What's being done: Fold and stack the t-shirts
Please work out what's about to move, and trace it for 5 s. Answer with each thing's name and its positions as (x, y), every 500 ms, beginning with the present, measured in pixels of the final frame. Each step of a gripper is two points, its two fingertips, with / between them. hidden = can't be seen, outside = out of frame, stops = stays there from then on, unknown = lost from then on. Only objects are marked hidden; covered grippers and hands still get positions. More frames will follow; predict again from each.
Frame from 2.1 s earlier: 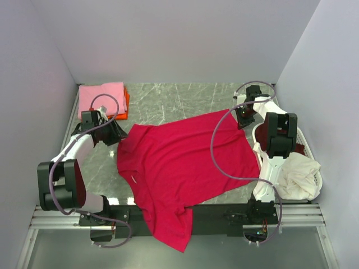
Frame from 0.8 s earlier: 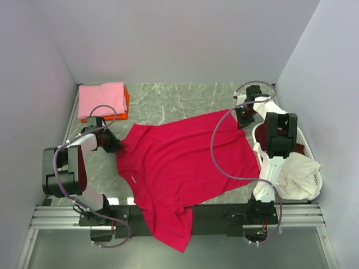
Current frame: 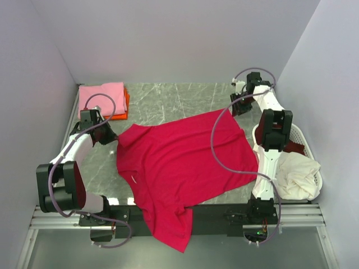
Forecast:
red t-shirt: (182, 167) (182, 167) (182, 167) (180, 163) (174, 130) (173, 101) (180, 123) (177, 148) (170, 152) (169, 146) (166, 128)
robot's left gripper: (118, 137)/(118, 137) (119, 137)/(119, 137) (120, 136)/(120, 136) (118, 134)/(118, 134) (97, 83)/(97, 83) (44, 43)/(44, 43) (23, 46)/(23, 46) (84, 78)/(84, 78) (103, 105)/(103, 105) (102, 90)/(102, 90) (98, 74)/(98, 74)
robot's right gripper: (233, 116)/(237, 115) (226, 109)/(231, 109) (224, 110)/(227, 110) (226, 110)/(226, 110) (242, 65)/(242, 65) (291, 39)/(291, 39) (329, 52)/(329, 52) (250, 70)/(250, 70) (217, 97)/(217, 97) (221, 88)/(221, 88) (227, 81)/(227, 81)

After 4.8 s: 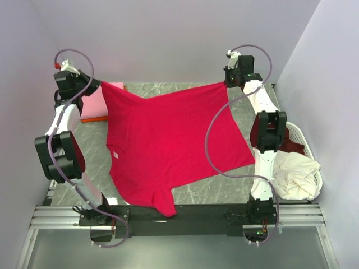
red t-shirt: (168, 142) (163, 107) (160, 110) (176, 160) (175, 162) (171, 158) (168, 155) (169, 156) (170, 157) (171, 161) (172, 162)
robot's left gripper: (100, 81)/(100, 81) (82, 53)/(82, 53) outside (33, 55)/(33, 55) (103, 99)/(103, 99) (105, 92)/(105, 92) (102, 95)/(102, 95) (104, 110)/(104, 110) (105, 115)/(105, 115) (109, 129)/(109, 129) (111, 134)/(111, 134)
robot's right gripper: (225, 83)/(225, 83) (243, 58)/(243, 58) outside (293, 47)/(293, 47) (222, 91)/(222, 91) (213, 89)/(213, 89) (220, 94)/(220, 94) (223, 97)/(223, 97) (225, 97)/(225, 97) (225, 100)/(225, 100) (226, 104)/(226, 104)

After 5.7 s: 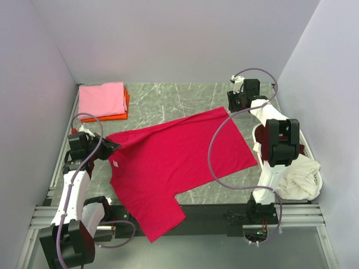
robot's left gripper: (119, 145)/(119, 145) (121, 152)/(122, 151) (118, 141)/(124, 135) (128, 143)/(134, 141) (132, 142)/(136, 141) (136, 140)/(136, 140) (148, 161)/(157, 159) (143, 135)/(154, 135) (147, 134)/(157, 134) (147, 135)/(157, 135) (148, 138)/(157, 138)
robot's right gripper: (229, 109)/(235, 107) (228, 109)/(234, 107) (226, 107)/(232, 105) (222, 110)/(228, 107) (222, 112)/(228, 109) (222, 112)/(227, 109) (222, 110)/(228, 108) (220, 105)/(225, 104) (223, 108)/(227, 108) (222, 110)/(226, 110) (224, 110)/(224, 110)

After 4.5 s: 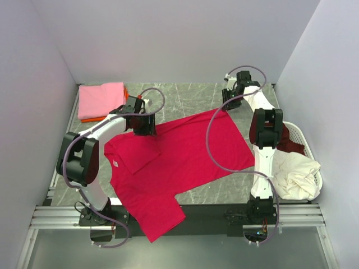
robot's left gripper: (147, 135)/(157, 135) (148, 138)/(157, 138) (148, 138)/(157, 138) (148, 140)/(157, 140) (156, 134)/(165, 135) (153, 133)/(158, 135) (153, 134)/(157, 135) (155, 135)/(155, 135) (154, 135)/(154, 136) (149, 138)/(159, 141) (133, 136)/(147, 138)
robot's right gripper: (222, 110)/(226, 110) (224, 110)/(224, 110) (227, 111)/(227, 111) (228, 118)/(228, 118) (230, 119)/(230, 119) (230, 118)/(230, 118) (230, 115)/(230, 115) (230, 113)/(230, 113) (231, 111)/(231, 111) (231, 110)/(234, 108) (224, 112)/(226, 112)

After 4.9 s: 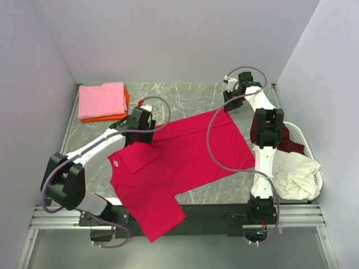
robot's left gripper: (135, 135)/(149, 138) (130, 136)/(145, 138) (130, 137)/(144, 139) (130, 137)/(144, 139) (130, 137)/(144, 140) (130, 137)/(144, 140) (130, 137)/(144, 140) (130, 137)/(144, 140) (130, 138)/(145, 141) (131, 139)/(145, 142) (122, 140)/(127, 138)
robot's right gripper: (224, 111)/(227, 111) (221, 112)/(223, 112) (222, 112)/(224, 111) (222, 111)/(225, 111) (223, 109)/(225, 109) (223, 109)/(225, 109) (223, 111)/(225, 110) (222, 112)/(224, 111) (223, 111)/(223, 111) (221, 107)/(221, 107) (221, 103)/(221, 103)

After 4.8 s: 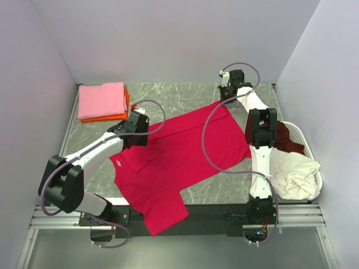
red t-shirt: (176, 161) (176, 160) (175, 159) (175, 158) (174, 157) (173, 153) (172, 149) stops
robot's left gripper: (129, 139)/(142, 141) (109, 150)/(111, 147) (113, 145)/(116, 141) (110, 141)/(113, 136) (110, 144)/(114, 138) (112, 138)/(112, 138) (107, 128)/(107, 128) (101, 130)/(108, 120) (135, 131)/(148, 126) (157, 196)/(166, 199) (149, 217)/(155, 221)
robot's right gripper: (221, 104)/(221, 104) (221, 102)/(221, 102) (221, 101)/(221, 101) (221, 101)/(221, 101) (221, 101)/(221, 101) (221, 101)/(221, 101) (222, 97)/(222, 97) (222, 91)/(227, 91) (219, 124)/(222, 118) (228, 150)/(229, 142) (227, 147)/(230, 140)

